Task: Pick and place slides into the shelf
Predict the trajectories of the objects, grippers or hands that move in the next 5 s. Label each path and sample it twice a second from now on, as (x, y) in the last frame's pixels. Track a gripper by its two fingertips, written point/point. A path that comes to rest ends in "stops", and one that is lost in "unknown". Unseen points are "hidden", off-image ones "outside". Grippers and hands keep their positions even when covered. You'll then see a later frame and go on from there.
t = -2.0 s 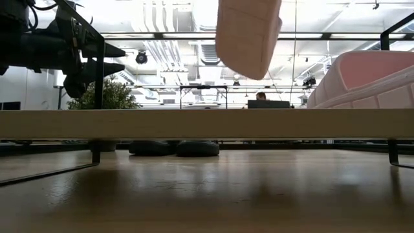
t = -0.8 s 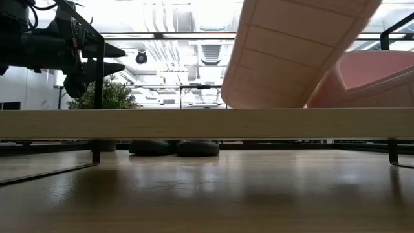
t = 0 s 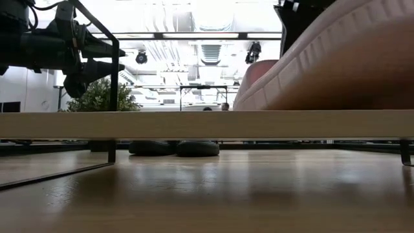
pink slide: (331, 62) (328, 60) (325, 57) (325, 59) (324, 58) (320, 54) (322, 57) (314, 57) (320, 60) (327, 62) (330, 65)
pink slide: hidden hidden (382, 83) (384, 84) hidden (384, 84) (382, 85) (380, 86) (383, 87) (387, 88) (389, 88)
wooden shelf with black metal frame: (219, 119) (220, 119) (221, 118) (223, 119) (223, 119) (224, 119) (228, 121) (228, 121) (229, 121) (231, 122) (233, 122)
robot's right gripper: (280, 87)/(280, 87) (282, 84)/(282, 84) (277, 76)/(277, 76) (290, 79)/(290, 79) (281, 70)/(281, 70) (280, 72)/(280, 72) (279, 72)/(279, 72) (271, 69)/(271, 69) (269, 69)/(269, 69) (279, 79)/(279, 79) (293, 88)/(293, 88)

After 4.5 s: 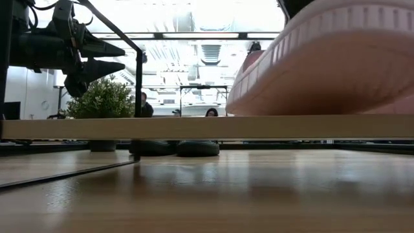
pink slide: (327, 62) (330, 65) (334, 68) (336, 70) (336, 70) (336, 70) (341, 72) (360, 81) stops
wooden shelf with black metal frame: (231, 122) (233, 122) (235, 122) (236, 122) (236, 122) (236, 122) (240, 122) (256, 122) stops
robot's left gripper: (124, 62)/(124, 49) (124, 61)/(124, 48) (124, 60)/(124, 47) (124, 59)/(123, 46) (124, 59)/(123, 46) (124, 59)/(123, 45) (124, 59)/(123, 46) (124, 59)/(123, 46) (124, 56)/(123, 43) (126, 18)/(122, 3) (148, 12)/outside
robot's right gripper: (279, 79)/(279, 79) (293, 88)/(293, 88) (286, 72)/(286, 69) (228, 7)/(237, 13) (201, 32)/(202, 32) (210, 53)/(210, 53) (247, 90)/(247, 90) (277, 86)/(277, 86) (181, 17)/(181, 17) outside outside

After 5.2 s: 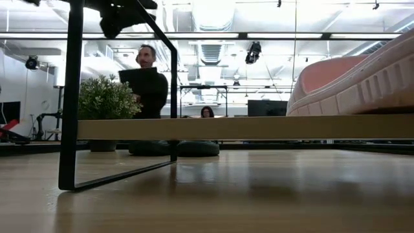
robot's left gripper: (155, 14)/(157, 2) (177, 37)/(180, 28) (197, 53)/(199, 45) (199, 80)/(200, 74) (202, 99)/(204, 93) (196, 115)/(198, 110) (196, 128)/(198, 123) (201, 125)/(203, 121) (199, 132)/(201, 128) (196, 134)/(197, 128) (197, 132)/(197, 130)

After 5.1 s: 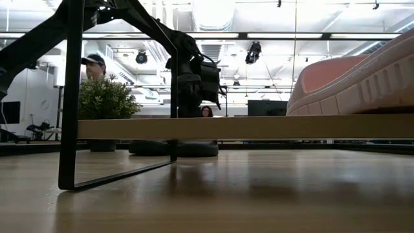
black slide: (196, 143) (202, 141) (205, 135) (218, 105) (228, 78) (232, 58) (230, 46) (219, 44) (223, 52) (227, 58) (228, 73)
robot's left gripper: (197, 131)/(197, 131) (202, 125)/(202, 125) (205, 117)/(205, 117) (213, 88)/(213, 88) (220, 64)/(220, 64) (225, 41)/(225, 41) (225, 25)/(225, 25) (222, 8)/(222, 8) (224, 26)/(224, 26) (229, 29)/(229, 29) (231, 43)/(231, 43)

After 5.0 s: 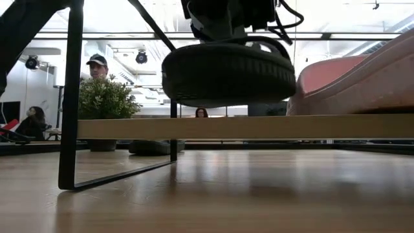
pink slide: (360, 82) (362, 82) (367, 85) (367, 85) (368, 85) (370, 85) (376, 85) (378, 85) stops
black slide: (228, 73) (262, 64) (289, 49) (282, 65) (285, 77) (292, 83) (314, 75) (323, 67) (323, 77) (323, 80) (323, 80)
robot's left gripper: (231, 43)/(231, 43) (251, 37)/(251, 37) (264, 25)/(264, 25) (252, 31)/(252, 31) (260, 42)/(260, 42) (270, 47)/(270, 47) (279, 39)/(279, 39) (287, 33)/(287, 33) (291, 48)/(286, 34) (296, 64)/(288, 37) (284, 36)/(282, 18)

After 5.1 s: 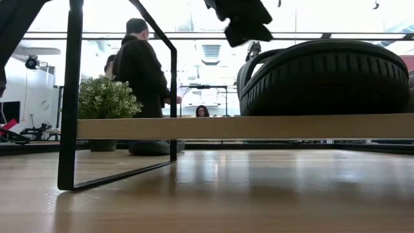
robot's left gripper: (274, 33)/(273, 18) (225, 1)/outside (192, 43)/(196, 38) (177, 87)/(178, 82) (167, 107)/(169, 102) (168, 120)/(170, 117) (168, 125)/(168, 121) (168, 125)/(167, 121) (164, 131)/(163, 127) (158, 135)/(156, 131) (156, 133)/(156, 133)

